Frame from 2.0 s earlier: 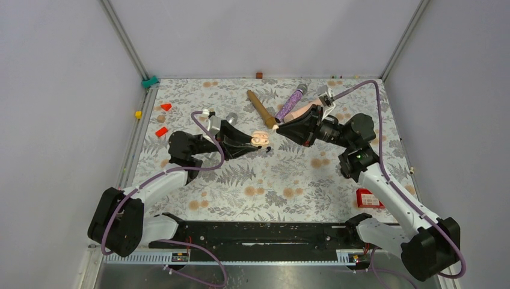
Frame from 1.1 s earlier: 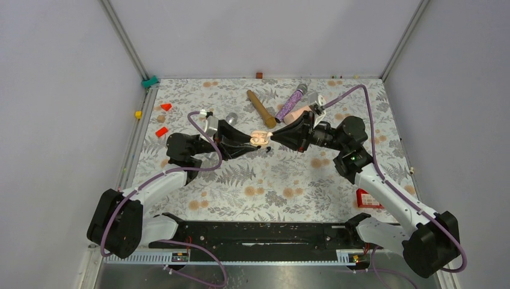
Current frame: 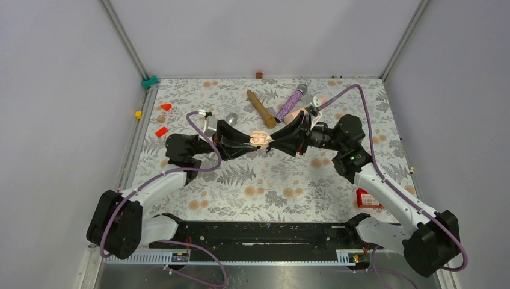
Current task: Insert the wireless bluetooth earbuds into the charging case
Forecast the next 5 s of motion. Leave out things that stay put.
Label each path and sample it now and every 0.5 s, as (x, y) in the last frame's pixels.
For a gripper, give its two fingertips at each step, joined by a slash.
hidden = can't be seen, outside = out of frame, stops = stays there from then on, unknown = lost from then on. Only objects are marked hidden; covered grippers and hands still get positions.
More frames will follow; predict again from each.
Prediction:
robot's right gripper: (269, 143)/(270, 136) (269, 146)/(269, 138) (270, 149)/(270, 141) (271, 151)/(271, 142) (270, 150)/(271, 141) (264, 153)/(264, 145) (272, 153)/(271, 140) (268, 142)/(271, 134) (268, 138)/(268, 132) (269, 140)/(270, 134) (269, 144)/(270, 138)

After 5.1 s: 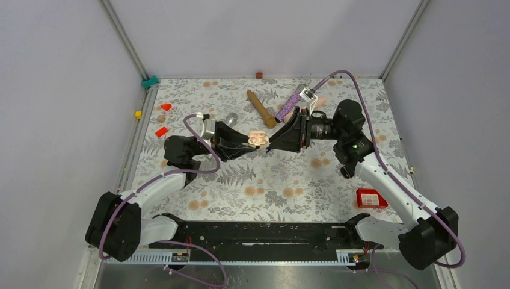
robot's right gripper: (270, 145)/(269, 139) (269, 150)/(268, 144) (272, 147)/(273, 139) (267, 142)/(269, 135) (268, 144)/(268, 138) (271, 150)/(271, 144) (269, 151)/(269, 144) (265, 155)/(264, 148) (275, 160)/(275, 149) (268, 152)/(269, 144) (267, 145)/(267, 143)

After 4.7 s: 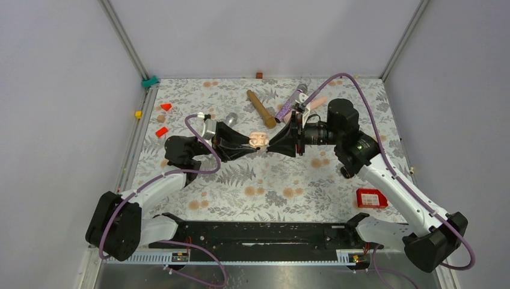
pink charging case: (258, 140) (258, 139) (257, 139) (258, 139) (259, 140) (258, 140) (263, 156) (268, 173) (271, 183) (271, 187) (271, 187)
pink earbud: (262, 142) (262, 142) (261, 141) (262, 142) (263, 142) hidden hidden (272, 184) (272, 186) (271, 190) (271, 190)
robot's left gripper: (257, 142)/(257, 148) (257, 142)/(257, 148) (257, 141)/(257, 147) (258, 142)/(258, 147) (258, 142)/(257, 148) (258, 141)/(258, 147) (263, 155)/(261, 161) (268, 176)/(265, 181) (268, 184)/(265, 189) stops
robot's right gripper: (267, 148)/(268, 143) (267, 144)/(267, 143) (267, 144)/(267, 144) (265, 147)/(265, 147) (266, 146)/(266, 145) (260, 144)/(260, 143) (280, 164)/(275, 143) (292, 193)/(283, 178) (284, 201)/(276, 190) (281, 198)/(274, 188) (279, 197)/(274, 190)

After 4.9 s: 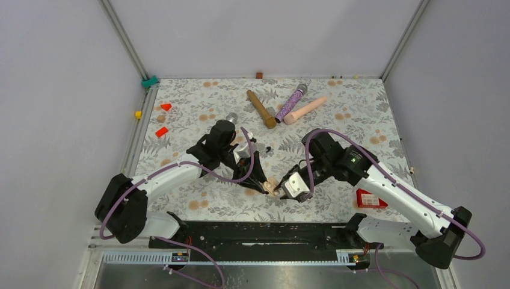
pink charging case: (271, 187) (271, 187) (271, 187) (271, 185) (271, 182) (271, 179) (272, 179) (269, 168) (269, 164) stops
pink earbud: (271, 190) (271, 190) (271, 190) (271, 188) (272, 185) (272, 183) (272, 183) (269, 172) (268, 168) stops
robot's left gripper: (269, 187)/(266, 191) (269, 187)/(266, 191) (269, 187)/(266, 191) (270, 185)/(267, 190) (271, 182)/(268, 187) (271, 180)/(268, 185) (270, 180)/(268, 184) (268, 168)/(266, 173) (268, 165)/(266, 171) stops
robot's right gripper: (280, 198)/(274, 190) (278, 197)/(274, 191) (277, 195)/(275, 192) (277, 192)/(276, 189) (277, 188)/(275, 184) (276, 185)/(275, 180) (271, 178)/(270, 171) (271, 177)/(270, 171) (271, 171)/(270, 166) (272, 163)/(272, 158) (272, 163)/(272, 158)

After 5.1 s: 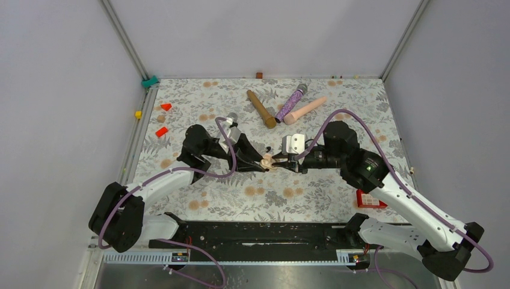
pink charging case: (268, 162) (267, 160) (268, 159) (267, 163) (266, 167) (261, 155) (241, 144) (211, 156) (198, 145) (194, 134) hidden
robot's left gripper: (267, 163)/(266, 168) (267, 161)/(265, 167) (266, 160)/(265, 166) (265, 164)/(263, 170) (265, 165)/(263, 171) (263, 158)/(262, 163) (232, 130)/(233, 135) (206, 160)/(207, 164) (193, 142)/(195, 143) (190, 133)/(193, 133) (184, 136)/(198, 136)
robot's right gripper: (272, 163)/(272, 158) (271, 163)/(271, 158) (271, 166)/(272, 154) (276, 152)/(278, 139) (274, 170)/(274, 157) (277, 152)/(287, 125) (288, 147)/(303, 125) (291, 155)/(306, 133) (292, 154)/(307, 133) (292, 154)/(308, 133) (305, 141)/(324, 123)

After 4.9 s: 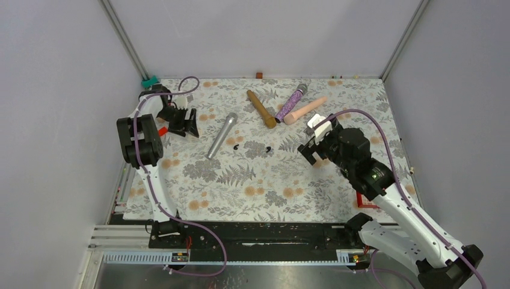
black charging case: hidden (347, 171) (347, 171) hidden hidden (346, 158) hidden hidden hidden hidden hidden
robot's left gripper: (185, 135)/(198, 136) (181, 129)/(198, 131) (204, 135)/(219, 148) (205, 133)/(220, 146) (205, 133)/(220, 146) (207, 133)/(221, 146) (207, 133)/(221, 146) (207, 134)/(222, 146) (207, 133)/(222, 145) (206, 127)/(222, 141) (208, 121)/(223, 135)
robot's right gripper: (302, 144)/(320, 125) (351, 143)/(371, 127) (356, 171)/(363, 152) (350, 177)/(353, 157) (337, 157)/(344, 138) (348, 146)/(359, 129) (349, 158)/(357, 141) (345, 168)/(350, 150) (339, 172)/(348, 156) (338, 169)/(346, 159) (337, 169)/(343, 158)

